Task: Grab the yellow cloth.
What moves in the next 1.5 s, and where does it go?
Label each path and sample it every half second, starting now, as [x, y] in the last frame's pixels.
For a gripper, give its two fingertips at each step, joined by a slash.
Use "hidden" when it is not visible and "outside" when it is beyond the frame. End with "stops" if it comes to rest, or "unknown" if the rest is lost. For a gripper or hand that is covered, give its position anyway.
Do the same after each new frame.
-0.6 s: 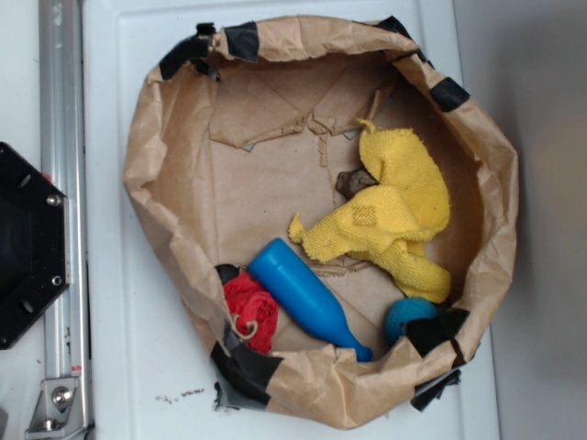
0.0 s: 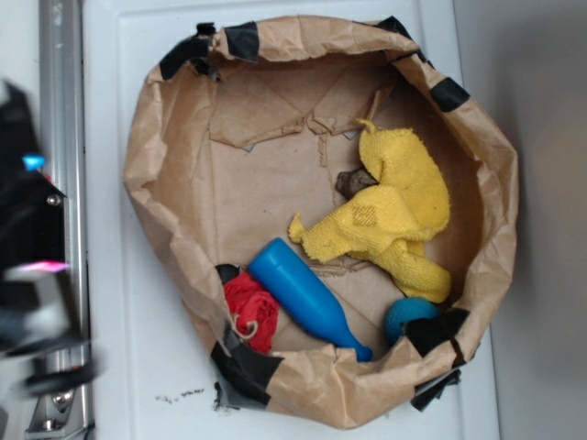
yellow cloth: [389, 213] [389, 213] [389, 213] [406, 211]
black robot gripper: outside [194, 237]/[260, 207] [317, 213]/[382, 176] [353, 217]/[418, 191]

